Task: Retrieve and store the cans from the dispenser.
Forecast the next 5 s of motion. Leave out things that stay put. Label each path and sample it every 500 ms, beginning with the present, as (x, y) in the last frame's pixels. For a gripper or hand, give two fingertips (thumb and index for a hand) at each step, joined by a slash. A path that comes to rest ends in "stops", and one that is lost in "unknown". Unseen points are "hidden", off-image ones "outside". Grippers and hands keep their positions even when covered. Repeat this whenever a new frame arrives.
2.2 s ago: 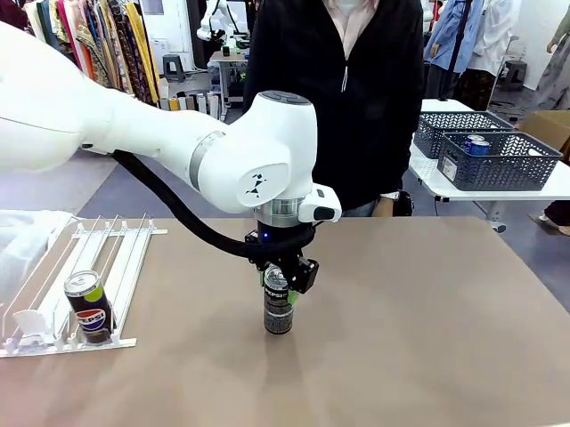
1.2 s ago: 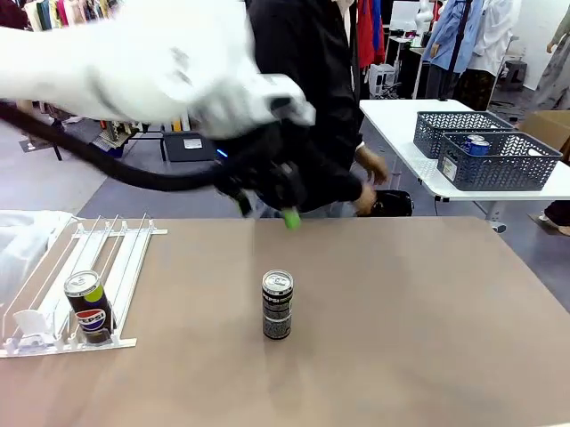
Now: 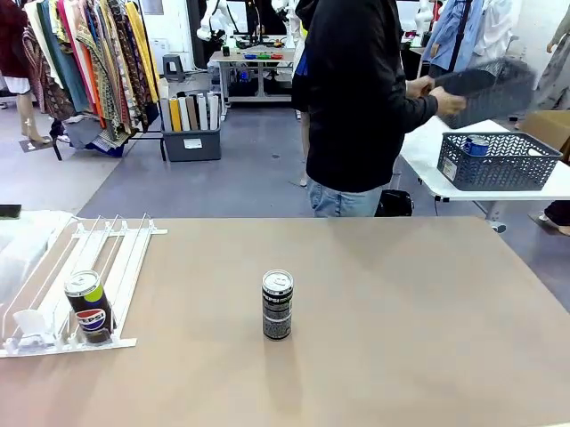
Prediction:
black Pepsi can: (277, 304) (277, 304) (277, 304) (277, 304) (277, 304) (277, 304) (277, 304) (277, 304) (296, 294) (392, 244) (448, 219)
gray perforated plastic basket: (482, 93) (513, 116) (451, 239) (461, 265) stops
hand on the left: (460, 97)/(465, 107) (458, 109)/(468, 124) (382, 164)/(386, 197) (382, 187)/(388, 218) (318, 205)/(315, 221) (283, 215)/(277, 223) (284, 214)/(278, 222) (293, 236)/(280, 247) (315, 260)/(297, 274) (408, 211)/(399, 229) (464, 190)/(459, 209)
hand on the right: (427, 82)/(435, 85) (464, 102)/(479, 101) (447, 183)/(465, 183) (460, 209)/(474, 206) (405, 212)/(415, 214) (386, 210)/(394, 216) (388, 208)/(397, 215) (380, 213)/(388, 218) (369, 219)/(377, 223) (373, 217)/(381, 222) (378, 215)/(385, 221)
robot's left gripper: outside/(19, 209) outside/(19, 208) outside/(18, 209) (73, 221)/(43, 248) (67, 268)/(10, 272) (75, 272)/(20, 276) (94, 287)/(44, 286) (104, 296)/(57, 296) (107, 297)/(61, 297) (103, 302)/(72, 302) (101, 301)/(70, 300)

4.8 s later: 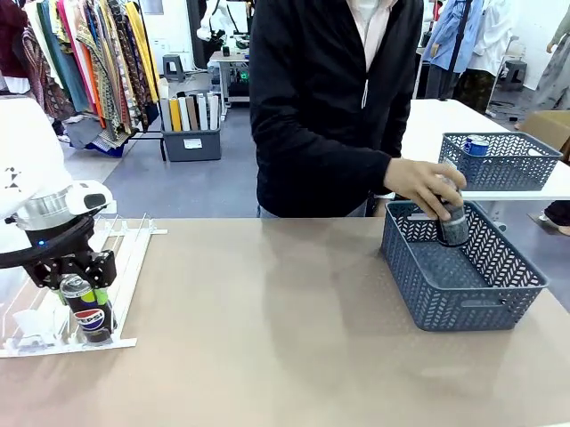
black Pepsi can: (450, 213) (445, 228) (444, 234) stops
black Pepsi can: (88, 309) (74, 286) (86, 276) (117, 276) (177, 287) (242, 304) (243, 305) (245, 303) (244, 303) (258, 298) (329, 270)
hand on the left: (464, 182)/(460, 202) (463, 201)/(457, 219) (417, 210)/(410, 225) (340, 213)/(333, 223) (282, 215)/(275, 222) (293, 215)/(286, 222) outside outside (245, 234)/(219, 256) (274, 262)/(245, 280) (344, 244)/(331, 266)
hand on the right: (376, 216)/(383, 222) (380, 213)/(387, 219) (384, 211)/(391, 217) (387, 209)/(394, 215) (389, 207)/(397, 213) (389, 207)/(397, 213) (386, 211)/(394, 216) (374, 214)/(382, 221) (371, 216)/(380, 222) (367, 216)/(376, 222) (363, 216)/(373, 221)
robot's left gripper: (102, 302)/(71, 302) (93, 286)/(60, 286) (66, 262)/(29, 261) (46, 250)/(14, 258) (182, 275)/(154, 279) (255, 300)/(228, 293) (258, 307)/(231, 296) (262, 307)/(229, 293) (268, 279)/(225, 268) (135, 244)/(105, 249) outside

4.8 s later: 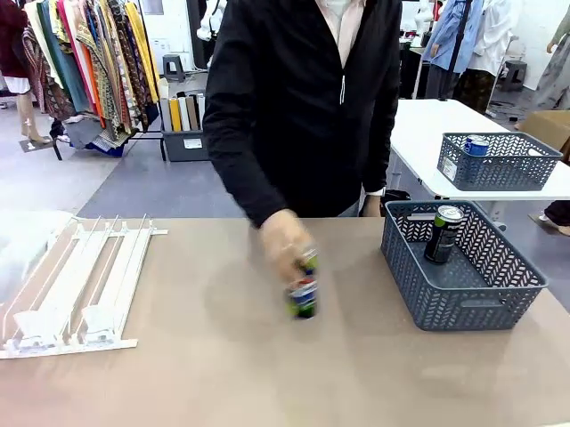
black Pepsi can: (444, 234) (444, 234) (444, 234) (444, 234) (444, 234) (444, 234) (438, 229) (417, 195) (434, 127) (444, 97) (444, 124)
black Pepsi can: (301, 284) (370, 250) (411, 230) (411, 230) (411, 230) (411, 230) (405, 226) (390, 196) (414, 129) (431, 100) (436, 129)
gray perforated plastic basket: (461, 265) (461, 265) (461, 265) (461, 265) (461, 265) (461, 265) (455, 259) (433, 220) (454, 138) (466, 101) (464, 130)
hand on the left: (314, 254)/(300, 278) (387, 229)/(378, 247) (435, 217)/(428, 230) (345, 216)/(338, 224) (285, 214)/(279, 222) (345, 210)/(340, 231) (388, 204)/(386, 236) (377, 178)/(385, 206) (425, 119)/(433, 135) (447, 96)/(453, 105) (429, 126)/(431, 138)
hand on the right: (363, 216)/(373, 222) (362, 215)/(372, 221) (364, 213)/(373, 220) (381, 212)/(390, 218) (401, 210)/(411, 215) (437, 207)/(450, 212) (456, 199)/(471, 202) (415, 167)/(426, 165) (412, 106)/(421, 109) (411, 80)/(417, 85) (411, 105)/(412, 112)
robot's left gripper: outside/(0, 241) outside stops

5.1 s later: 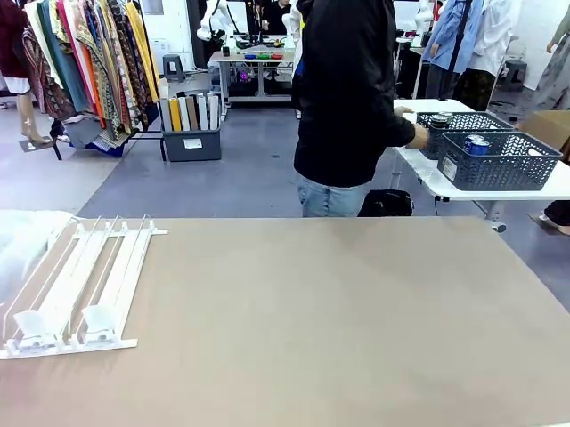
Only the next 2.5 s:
hand on the left: (426, 132)/(427, 144) (342, 171)/(339, 181) (258, 210)/(252, 217) outside outside outside
hand on the right: (411, 110)/(411, 117) (384, 158)/(387, 164) (356, 205)/(364, 211) (351, 216)/(360, 222) stops

